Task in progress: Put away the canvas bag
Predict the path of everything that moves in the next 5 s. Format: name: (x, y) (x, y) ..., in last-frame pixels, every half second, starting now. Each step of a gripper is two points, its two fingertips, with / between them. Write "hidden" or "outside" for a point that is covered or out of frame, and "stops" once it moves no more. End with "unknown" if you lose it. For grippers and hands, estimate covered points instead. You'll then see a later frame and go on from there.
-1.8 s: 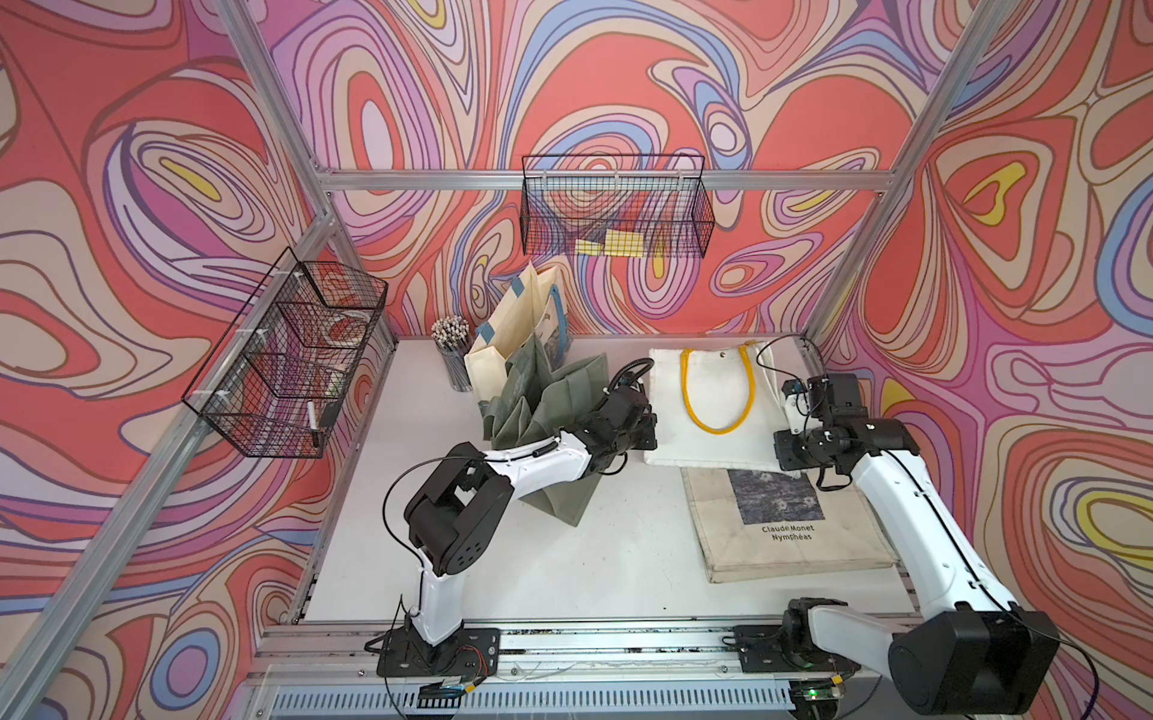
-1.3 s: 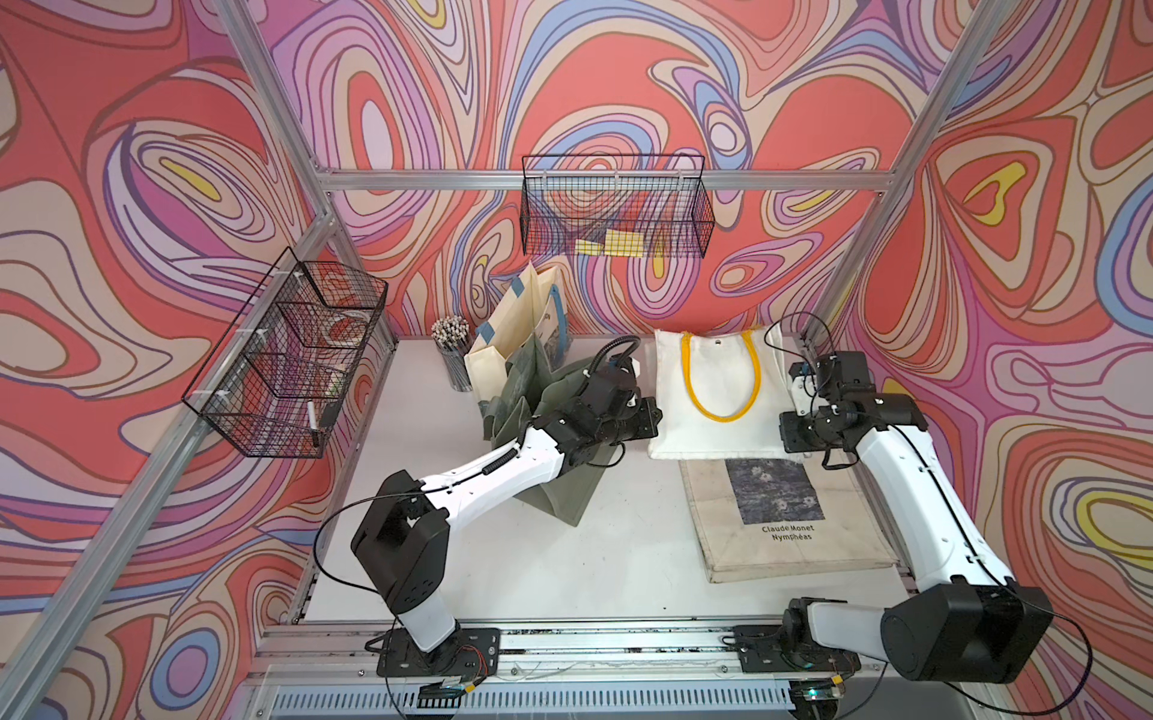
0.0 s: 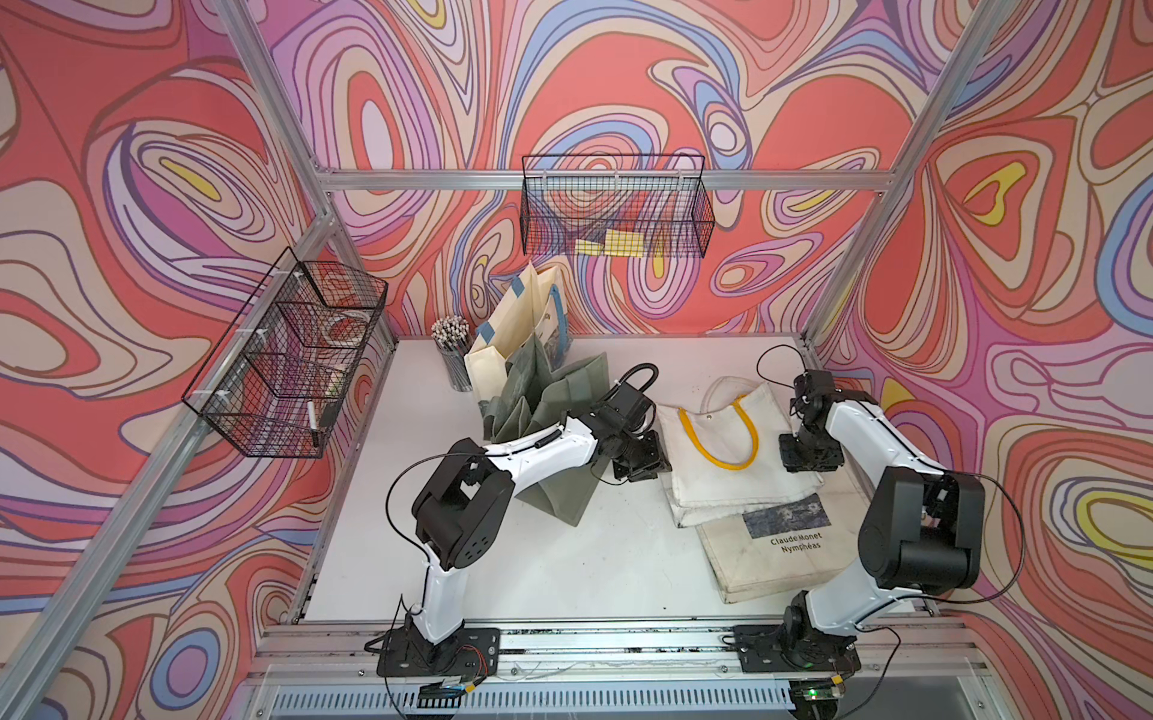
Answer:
white tote bag with yellow handles: (731, 455) (731, 455) (735, 457) (726, 452) (717, 432) (717, 428) (712, 423) (730, 419) (749, 441) (749, 455) (749, 457)
beige Claude Monet tote bag: (778, 517) (778, 517) (778, 517) (773, 506) (755, 484) (755, 481) stops
robot's left gripper: (657, 475)/(671, 469) (699, 455)/(712, 452) (688, 488)/(700, 483) (669, 456)/(680, 449) (644, 449)/(662, 440) (651, 439)/(672, 430) (664, 440)/(665, 440) (688, 423)/(689, 422) (704, 463)/(705, 462) (681, 467)/(699, 463) (712, 468)/(714, 467)
robot's right gripper: (792, 470)/(814, 470) (792, 473)/(814, 473) (788, 482)/(807, 482) (780, 475)/(796, 477) (768, 458)/(782, 462) (766, 453)/(779, 456) (767, 439)/(770, 440) (790, 427)/(793, 428) (812, 471)/(816, 472) (813, 451)/(841, 458) (769, 444)/(785, 452)

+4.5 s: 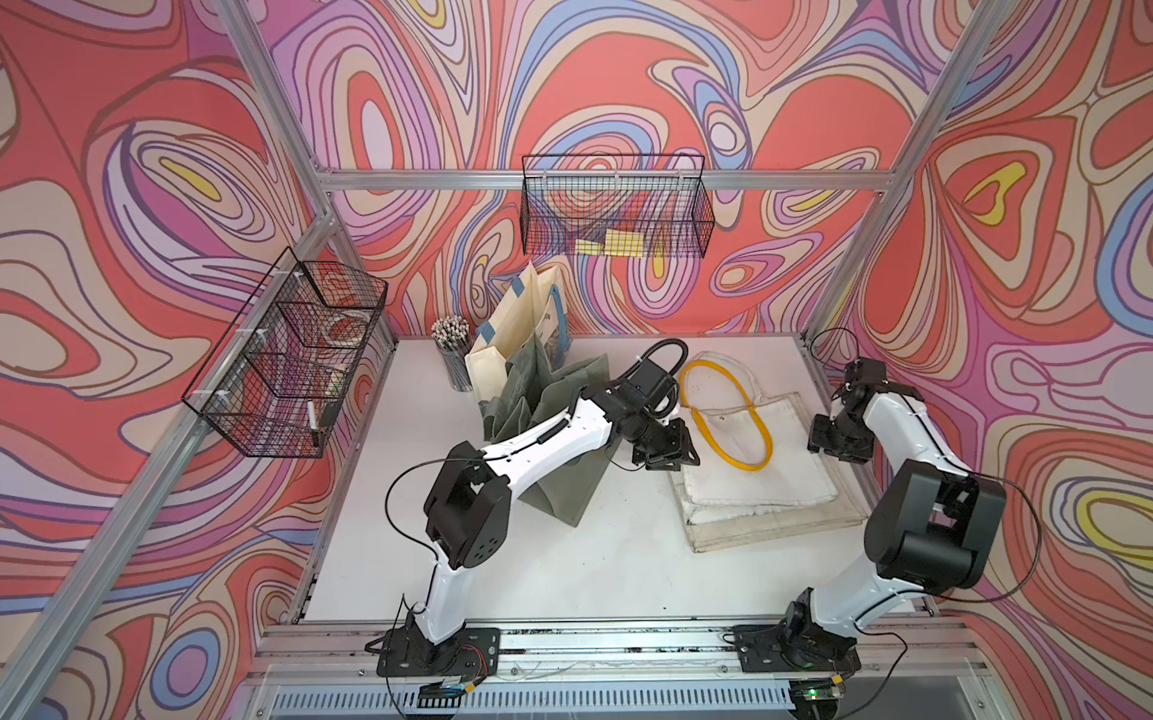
robot's left gripper: (681, 467)/(699, 463) (712, 468)/(714, 467) (693, 514)/(697, 511) (703, 493)/(709, 490) (687, 426)/(700, 426) (532, 392)/(558, 390) (469, 429)/(513, 423) (487, 412)/(533, 416) (506, 417)/(545, 424) (528, 426)/(531, 427) (517, 419)/(522, 417)
robot's right gripper: (813, 451)/(841, 458) (769, 444)/(785, 452) (733, 492)/(746, 504) (754, 443)/(772, 456) (749, 459)/(770, 468) (723, 408)/(745, 413) (640, 416)/(661, 413) (587, 410)/(607, 404) (575, 405)/(595, 399) (576, 402)/(597, 396) (609, 422)/(632, 405)

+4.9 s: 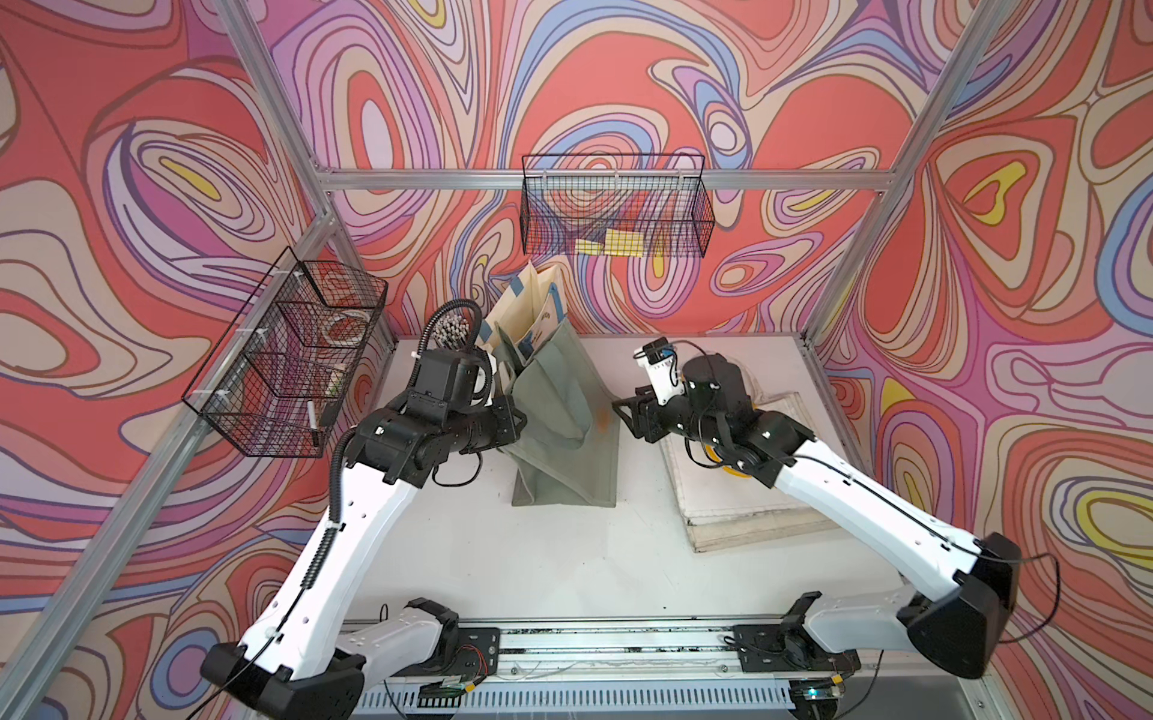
olive green canvas bag: (562, 423) (562, 414) (569, 404) (581, 393) (600, 383) (603, 378) (603, 374) (593, 377) (600, 375) stops
robot's left gripper: (518, 421)/(523, 419) (518, 413)/(523, 410) (530, 400)/(535, 396) (551, 389)/(556, 385) (578, 378)/(583, 375) (584, 369)/(589, 365) (596, 367)/(600, 363) (601, 366)/(606, 363) (600, 362)/(605, 359) (607, 359)/(611, 356) (610, 358)/(615, 354)
robot's right gripper: (613, 406)/(637, 394) (565, 472)/(587, 441) (540, 472)/(569, 441) (565, 453)/(601, 429) (564, 445)/(611, 424) (611, 440)/(660, 422) (608, 425)/(655, 403) (590, 428)/(633, 405) (600, 440)/(641, 415) (589, 418)/(636, 402) (614, 416)/(632, 412)

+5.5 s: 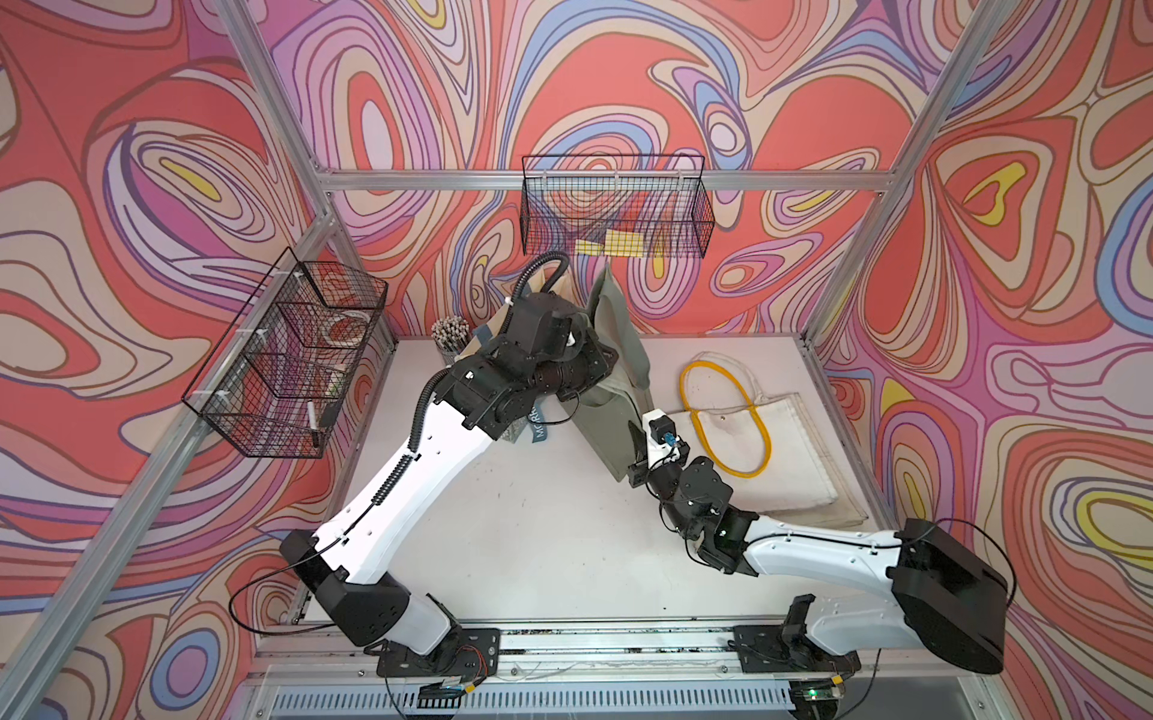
olive green canvas bag: (605, 378) (611, 405) (624, 438) (627, 455) (623, 459) (618, 466) (613, 475) (607, 478) stops
robot's left gripper: (610, 357)/(615, 353) (580, 342)/(615, 347) (592, 367)/(614, 414) (607, 387)/(615, 437) (608, 394)/(613, 432) (604, 415)/(605, 420) (592, 426)/(593, 430) (574, 422)/(575, 426) (594, 411)/(601, 450) (631, 420)/(635, 459) (638, 432)/(639, 437)
robot's right gripper: (630, 423)/(633, 422) (647, 427)/(650, 425) (670, 438)/(672, 436) (668, 446)/(670, 443) (666, 447)/(668, 444) (662, 451)/(664, 448) (664, 468)/(673, 452) (666, 470)/(670, 463) (680, 459)/(681, 456) stops

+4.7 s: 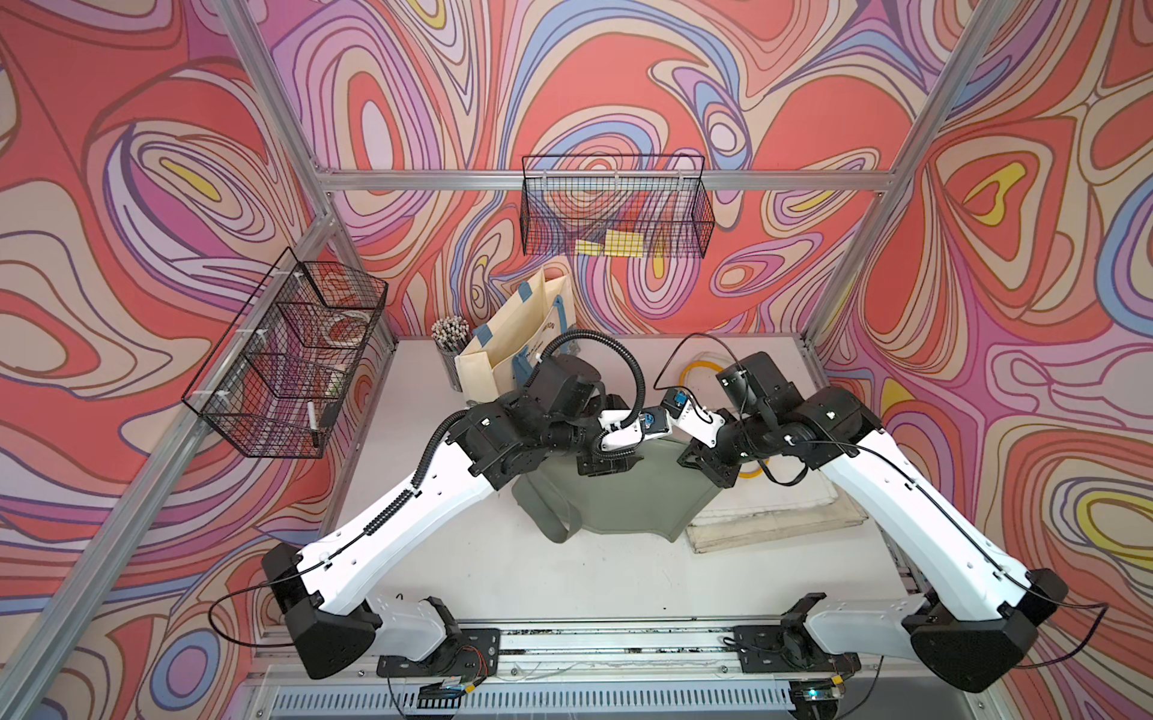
olive green canvas bag: (614, 484) (604, 487) (593, 490) (596, 494) (600, 499) (593, 501) stops
robot's left gripper: (636, 419)/(641, 457) (636, 432)/(636, 434) (599, 442)/(600, 445) (600, 432)/(605, 454) (629, 427)/(636, 455) (619, 449)/(620, 451) (595, 443)/(596, 446) (597, 431)/(600, 445) (636, 422)/(640, 446) (641, 425)/(645, 449) (640, 439)/(641, 443)
robot's right gripper: (682, 461)/(683, 458) (678, 462)/(680, 457) (657, 465)/(662, 451) (660, 457)/(661, 453) (663, 455)/(665, 452) (656, 465)/(661, 452) (642, 457)/(647, 437) (641, 446)/(642, 443) (646, 449)/(647, 446) (647, 448)/(648, 444) (646, 451)/(650, 437)

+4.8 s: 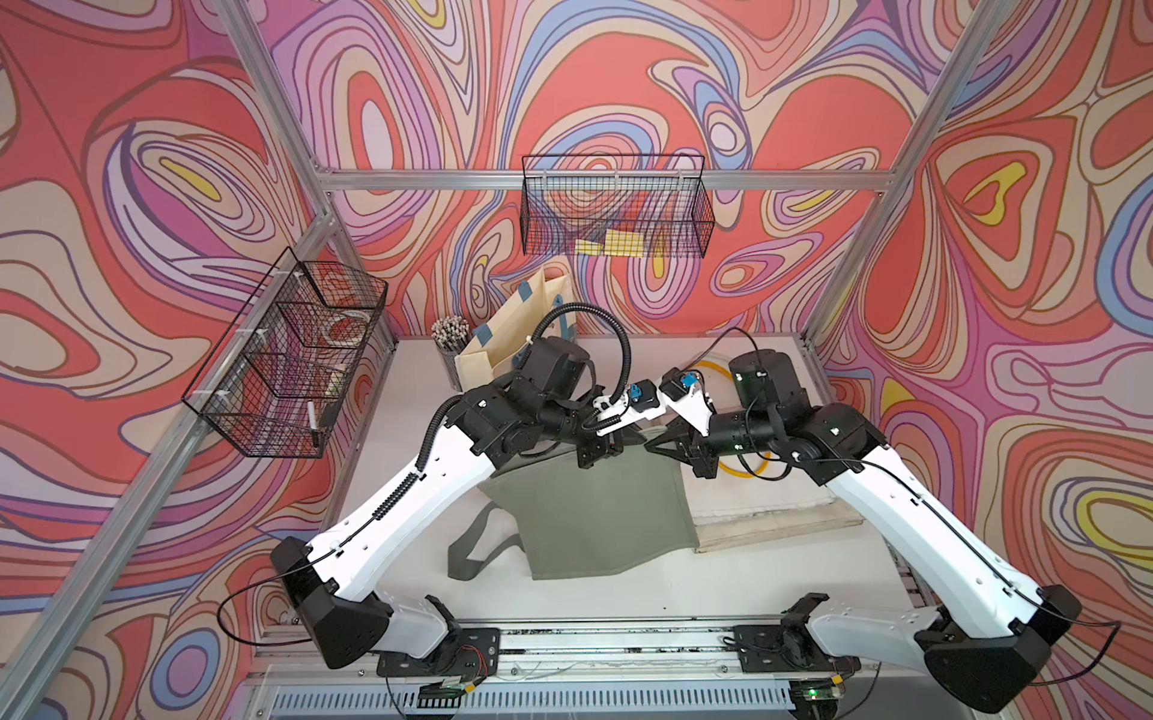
robot's left gripper: (643, 436)/(643, 439) (624, 449)/(624, 453) (619, 451)/(618, 455) (622, 443)/(621, 447) (620, 447)/(619, 451) (618, 450)/(617, 454) (623, 455)/(622, 459) (638, 454)/(636, 475) (645, 450)/(645, 453) (641, 471)/(640, 475) (640, 486)/(638, 491)
robot's right gripper: (647, 446)/(649, 442) (645, 466)/(653, 441) (645, 483)/(659, 436) (642, 483)/(648, 449) (664, 485)/(680, 436) (651, 503)/(658, 467) (633, 489)/(636, 477) (636, 475)/(637, 473) (637, 473)/(638, 470) (647, 501)/(660, 449) (645, 507)/(655, 453)

